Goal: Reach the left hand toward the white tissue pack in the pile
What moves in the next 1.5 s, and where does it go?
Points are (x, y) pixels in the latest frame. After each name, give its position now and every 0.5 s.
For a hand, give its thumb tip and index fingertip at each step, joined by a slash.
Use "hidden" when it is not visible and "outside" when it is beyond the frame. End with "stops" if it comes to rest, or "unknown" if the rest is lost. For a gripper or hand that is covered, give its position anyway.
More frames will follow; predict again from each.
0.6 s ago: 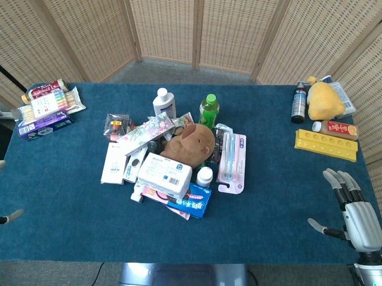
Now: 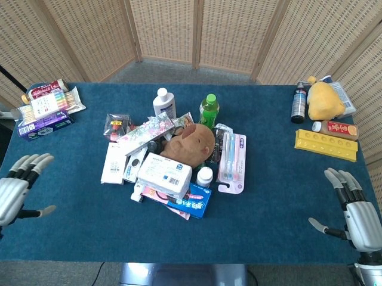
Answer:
left robot hand: (56, 207)/(53, 157) (112, 196)/(130, 152) (153, 191)/(179, 153) (172, 195)/(196, 160)
right robot hand: (309, 219)/(325, 172) (313, 218)/(331, 170) (322, 215)/(346, 166) (328, 213)/(356, 163)

